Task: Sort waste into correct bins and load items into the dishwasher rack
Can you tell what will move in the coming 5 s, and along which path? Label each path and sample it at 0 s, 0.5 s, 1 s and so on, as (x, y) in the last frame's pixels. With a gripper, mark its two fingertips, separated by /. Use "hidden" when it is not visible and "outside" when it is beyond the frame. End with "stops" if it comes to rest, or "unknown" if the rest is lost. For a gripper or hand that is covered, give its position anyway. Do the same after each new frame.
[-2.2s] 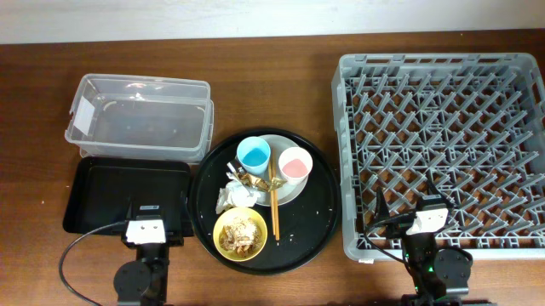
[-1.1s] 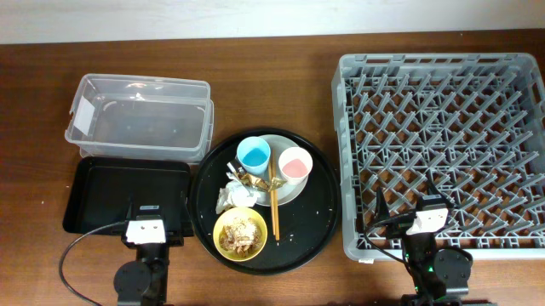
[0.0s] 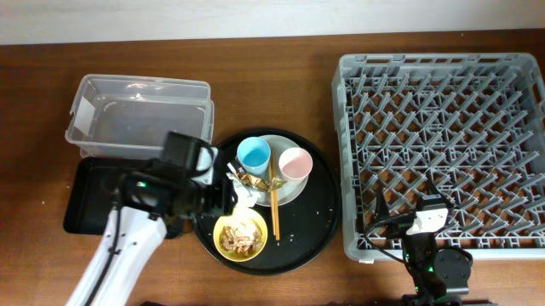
crumpled white napkin: (237, 196) hidden (207, 119) (189, 124) (162, 133) stops
gold foil wrapper: (257, 180) (255, 185) (251, 185) (250, 184) (250, 184) (250, 184) (250, 184) (250, 185) (250, 189) (249, 194) (250, 195)
pink cup: (295, 165) (294, 174) (292, 179) stops
grey plate: (272, 170) (270, 177) (268, 180) stops
robot's left gripper: (209, 196)/(234, 196) (218, 200)/(250, 198) (231, 176)/(232, 176) (142, 122)/(179, 107) (179, 193)/(216, 182) (211, 212)/(223, 208) (203, 198)/(214, 192) (227, 175)/(240, 169) (222, 178)/(247, 169) (229, 177)/(242, 172) (231, 186)/(244, 181)

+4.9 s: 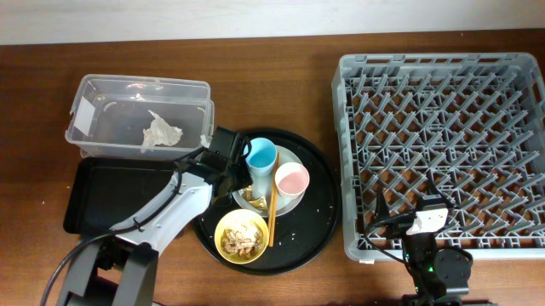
gold foil wrapper: (250, 195) hidden hidden hidden (176, 113) stops
yellow bowl: (241, 236) (241, 236) (241, 236) (241, 236) (241, 236) (235, 231) (229, 227) (230, 226) (229, 226) (200, 206) (150, 181)
food scraps: (242, 241) (242, 241) (242, 241) hidden hidden (234, 233) (230, 230) (232, 230) (230, 230) (228, 229) hidden
robot's left gripper: (232, 178)/(243, 174) (242, 193)/(256, 190) (245, 176)/(246, 176) (147, 116)/(170, 100) (258, 229)/(268, 231) (264, 263)/(264, 263) (261, 249)/(261, 249) (245, 212)/(260, 212) (253, 223)/(254, 222) (252, 213)/(252, 213) (137, 166)/(137, 166)

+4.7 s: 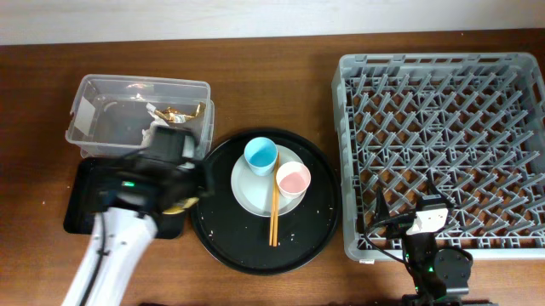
yellow bowl: (173, 187) (135, 178) (125, 173) (123, 167) (121, 165) (159, 167) (208, 199) (225, 223) stops
food scraps: hidden (126, 187) (127, 201) stops
robot's left gripper: (208, 180)/(208, 180) (133, 172)/(133, 172) (127, 170)/(127, 170) (122, 166)/(122, 166) (120, 164)/(120, 164) (123, 166)/(123, 166) (237, 194)/(237, 194) (245, 225)/(248, 224) (250, 195)/(271, 194) (241, 185)/(281, 182) (220, 155)/(253, 148)
robot's right gripper: (379, 187)/(424, 182) (379, 187)/(424, 182) (379, 187)/(424, 182) (379, 187)/(424, 182) (379, 187)/(424, 182) (379, 187)/(424, 182) (379, 187)/(424, 182) (379, 187)/(424, 182) (379, 187)/(424, 182) (368, 191)/(411, 178) (366, 170)/(409, 150)

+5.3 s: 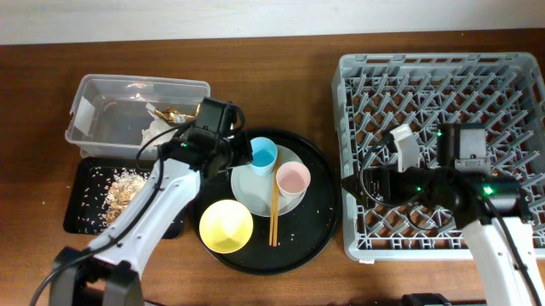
blue cup: (261, 156) (256, 155) (248, 136) (274, 159) (303, 185) (306, 188) (299, 188) (331, 139) (360, 114) (364, 120) (366, 122)
robot's left gripper: (236, 150)/(250, 147) (245, 158)/(246, 158) (232, 132)/(232, 132) (276, 167)/(276, 167) (293, 176)/(293, 176) (293, 175)/(293, 175) (287, 181)/(291, 187) (219, 148)/(260, 152) (205, 151)/(248, 152) (205, 151)/(248, 152) (214, 146)/(252, 146)
robot's right gripper: (343, 183)/(374, 175) (342, 183)/(372, 176) (339, 171)/(364, 158) (327, 212)/(317, 173) (316, 212)/(309, 180) (312, 216)/(304, 182) (308, 207)/(302, 176) (313, 164)/(329, 146) (367, 109)/(391, 108) (355, 118)/(389, 116) (363, 95)/(405, 92)

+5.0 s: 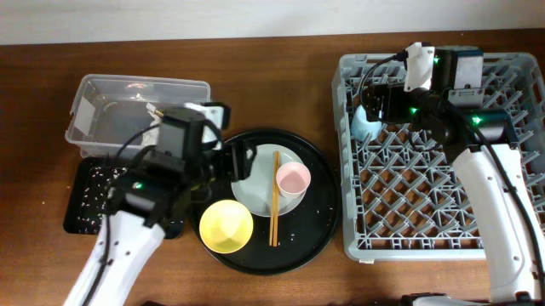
pink cup: (293, 179) (293, 179) (293, 175) (292, 167) (291, 159) (290, 153) (320, 161) (361, 174) (376, 180) (373, 183) hidden
grey plate: (269, 180) (269, 180) (271, 181) (275, 181) (279, 182) stops
robot's left gripper: (222, 148)/(254, 148) (273, 177)/(289, 176) (283, 180)/(283, 180) (257, 138)/(257, 138) (266, 146)/(266, 146) (276, 152)/(278, 154) (233, 160)/(253, 158) (224, 161)/(247, 159) (223, 161)/(246, 159) (215, 162)/(250, 158) (96, 186)/(125, 153)
robot's right gripper: (363, 95)/(405, 92) (363, 95)/(405, 92) (363, 95)/(405, 92) (352, 112)/(390, 110) (307, 169)/(296, 143) (293, 167)/(287, 149) (303, 152)/(313, 141) (371, 170)/(392, 167) (368, 175)/(395, 173) (336, 171)/(361, 171) (270, 181)/(296, 176)

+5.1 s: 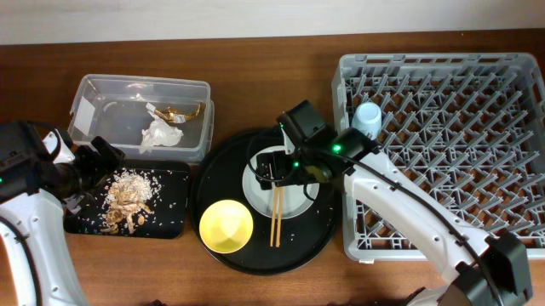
wooden chopstick: (280, 200) (282, 200) (286, 202) (359, 168) (408, 144) (402, 145) stops
wooden chopstick: (275, 199) (275, 199) (275, 199) (275, 198) (275, 198) (275, 198) (275, 198) (279, 199) (381, 157) (405, 151) (404, 155)
robot's right gripper: (258, 176)/(296, 171) (281, 191)/(292, 191) (283, 194)/(287, 194) (374, 130)/(374, 130) (399, 126)/(410, 124) (291, 158)/(293, 157) (264, 176)/(272, 176) (276, 194)/(282, 196) (367, 139)/(367, 138) (406, 135)/(409, 134) (313, 151)/(330, 149)

